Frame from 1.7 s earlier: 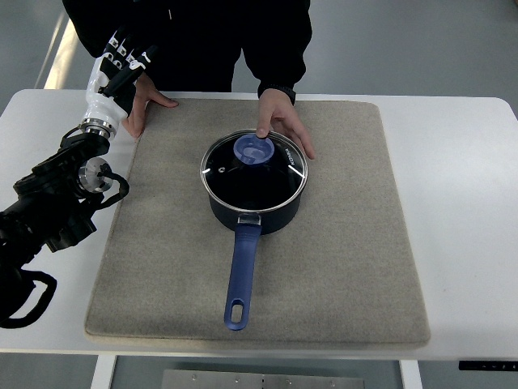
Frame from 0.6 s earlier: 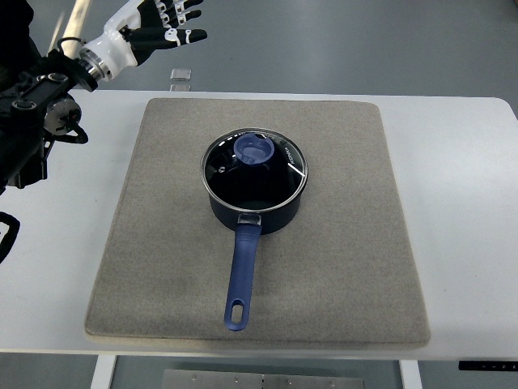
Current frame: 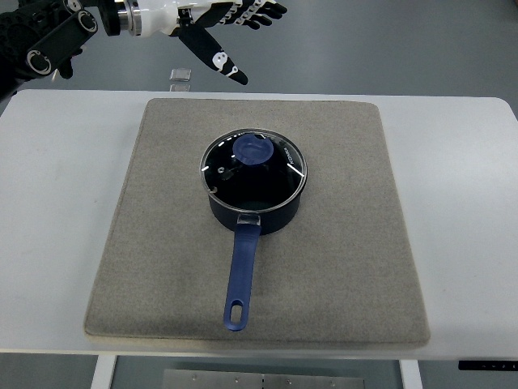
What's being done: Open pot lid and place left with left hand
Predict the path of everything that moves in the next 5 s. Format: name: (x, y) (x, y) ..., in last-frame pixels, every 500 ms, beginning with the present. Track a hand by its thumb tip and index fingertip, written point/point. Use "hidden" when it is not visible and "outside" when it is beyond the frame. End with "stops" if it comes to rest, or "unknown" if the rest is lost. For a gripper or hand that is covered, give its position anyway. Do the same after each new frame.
black and white robot hand: (246, 82)/(286, 11) (244, 99)/(287, 32) (243, 108)/(288, 45) (244, 116)/(291, 55) (240, 135)/(291, 82) (229, 150)/(287, 105) (226, 148)/(290, 111) (221, 159)/(287, 129) (220, 166)/(288, 145) (215, 169)/(284, 153) (212, 169)/(279, 152)

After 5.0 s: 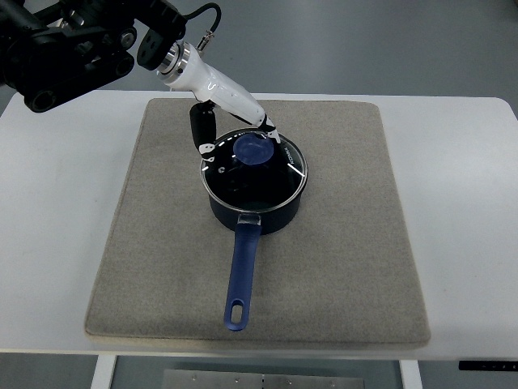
black and white robot hand: (212, 169)/(279, 152) (212, 168)/(279, 151) (211, 167)/(279, 150) (211, 168)/(279, 151) (213, 168)/(281, 152) (214, 167)/(282, 151) (216, 167)/(284, 151) (215, 164)/(280, 150) (218, 167)/(280, 155) (225, 168)/(279, 159) (229, 165)/(272, 159)

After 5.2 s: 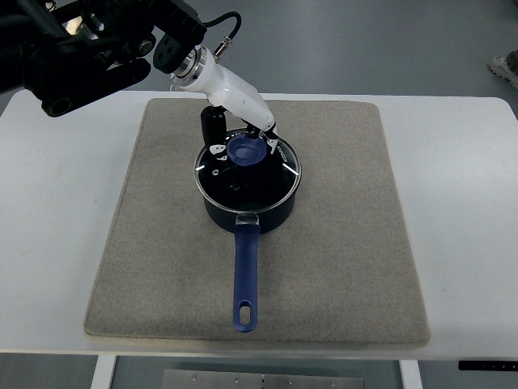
glass lid with blue knob: (248, 170) (248, 169) (248, 167) (246, 165) (246, 160) (232, 136) (206, 99) (171, 94) (143, 122) (135, 145) (132, 162)
black and white robot hand: (228, 165)/(269, 160) (232, 164)/(270, 157) (236, 162)/(271, 155) (237, 160)/(271, 153) (239, 155)/(273, 148) (225, 130)/(256, 121) (199, 94)/(226, 81) (163, 89)/(187, 74) (136, 118)/(159, 104) (130, 141)/(151, 129) (127, 158)/(149, 146)

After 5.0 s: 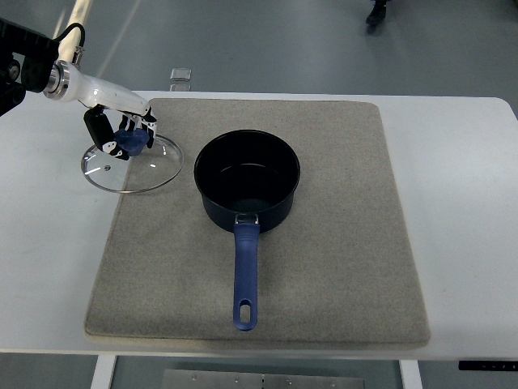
glass lid with blue knob: (132, 162) (149, 165) (152, 166) (155, 168) (155, 171) (159, 167) (159, 170) (159, 171) (161, 169) (164, 167) (165, 166)
black and white robot hand: (127, 158)/(149, 147) (143, 162)/(165, 151) (146, 164)/(168, 153) (149, 167)/(171, 154) (150, 170)/(172, 159) (153, 166)/(175, 154) (154, 169)/(176, 157) (155, 170)/(176, 158) (156, 169)/(180, 155) (157, 168)/(197, 138) (164, 145)/(200, 110)

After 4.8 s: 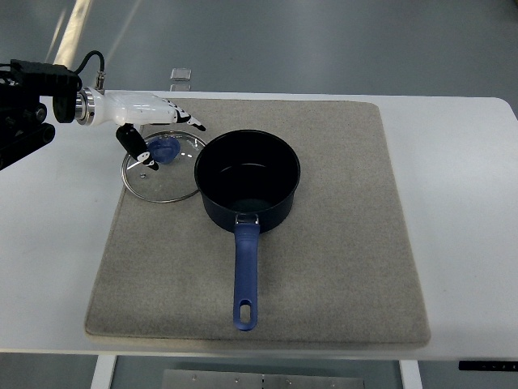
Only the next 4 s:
black and white robot hand: (157, 168)/(205, 130) (177, 104)/(192, 75) (197, 40)/(179, 21) (189, 14)/(156, 0) (168, 17)/(130, 0) (151, 22)/(114, 0) (150, 29)/(116, 8) (153, 36)/(119, 16) (154, 35)/(120, 15)

